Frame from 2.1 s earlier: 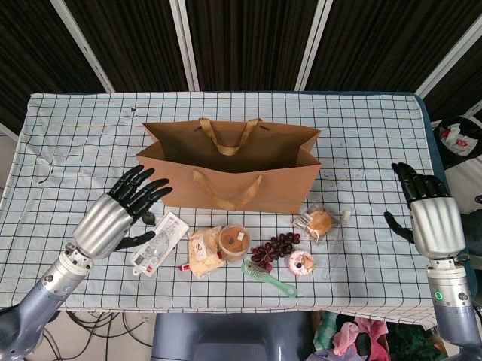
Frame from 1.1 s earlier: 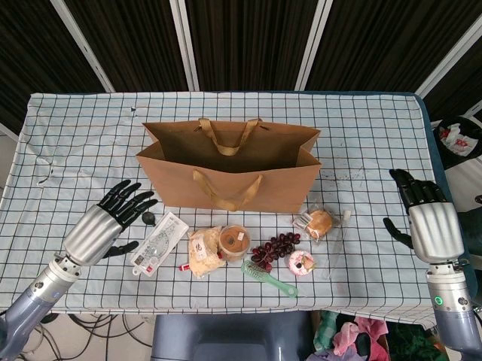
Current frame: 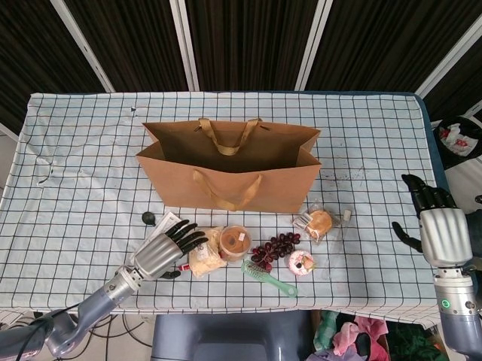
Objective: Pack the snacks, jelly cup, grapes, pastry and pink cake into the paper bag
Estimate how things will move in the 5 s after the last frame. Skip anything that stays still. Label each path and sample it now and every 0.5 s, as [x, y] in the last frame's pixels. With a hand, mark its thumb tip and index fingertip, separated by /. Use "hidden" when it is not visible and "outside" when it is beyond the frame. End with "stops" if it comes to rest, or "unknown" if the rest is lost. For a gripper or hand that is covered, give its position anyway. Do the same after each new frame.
clear bag of pale snacks: [206, 252] [209, 252] [211, 252] [212, 252] [213, 249] [210, 242] [199, 234] [214, 186] [231, 161] hidden hidden
left robot hand: [180, 273]/[208, 239] [188, 268]/[214, 238] [192, 265]/[219, 237] [195, 264]/[223, 237] [198, 260]/[222, 240] [195, 253]/[217, 233] [182, 246]/[204, 224] [196, 204]/[219, 174] [214, 179]/[236, 144] [217, 172]/[234, 128] [203, 182]/[214, 130]
right robot hand: [393, 223]/[402, 176] [387, 244]/[395, 198] [380, 257]/[386, 213] [376, 262]/[379, 218] stops

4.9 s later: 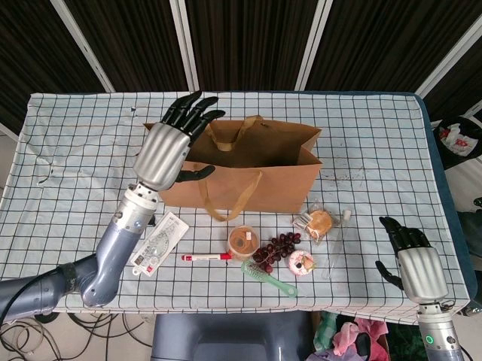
orange jelly cup: [244, 243] [244, 243] [244, 243] [244, 243] [244, 243] [245, 242] [248, 241] [253, 236] [259, 227] [245, 180] [228, 148]
left robot hand: [214, 168]/[224, 113] [158, 238]/[171, 196] [161, 280]/[185, 244] [209, 276]/[236, 236] [233, 264]/[261, 227] [238, 260]/[263, 226] [241, 258]/[264, 226] [245, 254]/[270, 222] [247, 249]/[280, 210] [243, 205]/[262, 158] [234, 173]/[240, 118]
right robot hand: [377, 262]/[380, 218] [380, 260]/[383, 217] [381, 259]/[386, 216] [384, 259]/[389, 216] stops

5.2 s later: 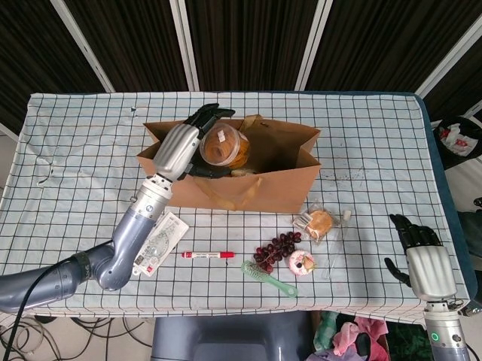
bunch of dark red grapes: [276, 250] [276, 250] [276, 250] [276, 250] [276, 250] [276, 250] [276, 250] [276, 250] [274, 250] [273, 248] [290, 233]
left robot hand: [230, 171]/[235, 112] [207, 177]/[209, 107] [86, 222]/[83, 171] [69, 248]/[63, 198] [68, 248]/[64, 197] [69, 249]/[66, 197] [69, 248]/[66, 197] [70, 249]/[67, 198] [70, 250]/[69, 200] stops
right robot hand: [386, 259]/[390, 216] [386, 259]/[390, 216] [372, 263]/[370, 219] [328, 267]/[309, 227] [288, 272]/[260, 239] [276, 267]/[251, 239] [273, 263]/[254, 241] [271, 261]/[256, 242] [270, 259]/[256, 241] [269, 256]/[253, 241] [285, 241]/[268, 222]

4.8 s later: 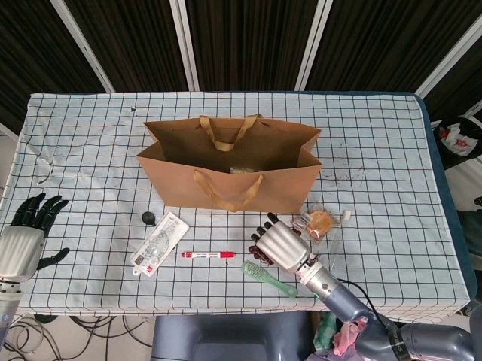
bunch of dark red grapes: [273, 246] [315, 214] [326, 180] [304, 158] [261, 151] [245, 151] [251, 171] [254, 174] stops
left robot hand: [69, 250]/[68, 201] [69, 252]/[69, 204] [66, 249]/[65, 201] [64, 246]/[62, 198] [66, 248]/[64, 200] [65, 249]/[64, 200] [61, 248]/[58, 199] [54, 245]/[48, 195] [57, 247]/[51, 198] [59, 246]/[54, 197] [62, 247]/[59, 199]
right robot hand: [269, 254]/[252, 238] [308, 220]/[292, 199] [317, 185]/[301, 163] [294, 164]/[277, 142] [250, 158]/[232, 136] [235, 153]/[217, 127] [241, 149]/[224, 108] [340, 147]/[331, 99] [386, 193]/[375, 150] [360, 223]/[335, 181] [347, 239]/[320, 202]

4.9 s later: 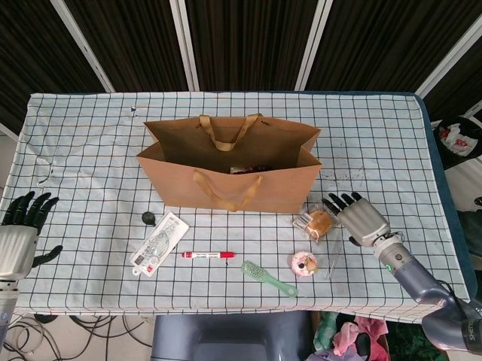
pastry in clear wrapper: [318, 223] [317, 223] [316, 225] [316, 226] [323, 216] [346, 181] [312, 146] [258, 135] [234, 162] [222, 173] [221, 174]
right robot hand: [350, 238]/[323, 200] [335, 243]/[307, 208] [326, 239]/[302, 209] [322, 238]/[305, 214] [329, 228]/[316, 202] [350, 194]/[342, 160] [318, 163]/[308, 121] [267, 151]/[252, 109] [258, 163]/[239, 107] [296, 141]/[295, 74] [384, 170]/[391, 111]

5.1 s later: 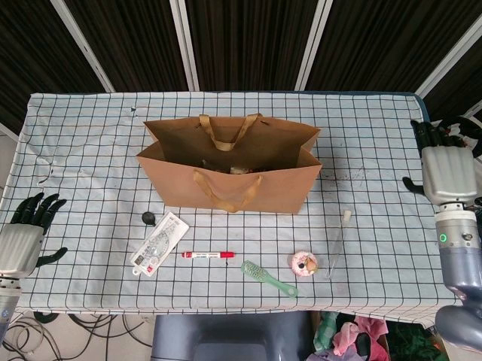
small pink cake: [304, 264] [304, 264] [304, 264] [304, 264] [304, 264] [303, 264] [302, 254] [339, 198] [332, 141] [281, 135] hidden
left robot hand: [66, 249]/[66, 200] [67, 248]/[66, 200] [68, 251]/[67, 202] [62, 252]/[58, 201] [63, 252]/[60, 201] [63, 251]/[60, 200] [62, 250]/[59, 200] [63, 251]/[61, 201] [63, 251]/[61, 200] [61, 249]/[58, 199] [60, 248]/[56, 198]
right robot hand: [404, 179]/[412, 122] [369, 249]/[355, 199] [322, 283]/[298, 236] [312, 278]/[289, 234] [311, 281]/[291, 238] [307, 278]/[292, 246] [304, 268]/[293, 239] [334, 214]/[335, 180] [325, 159]/[329, 120] [282, 157]/[273, 112] [283, 160]/[276, 98]

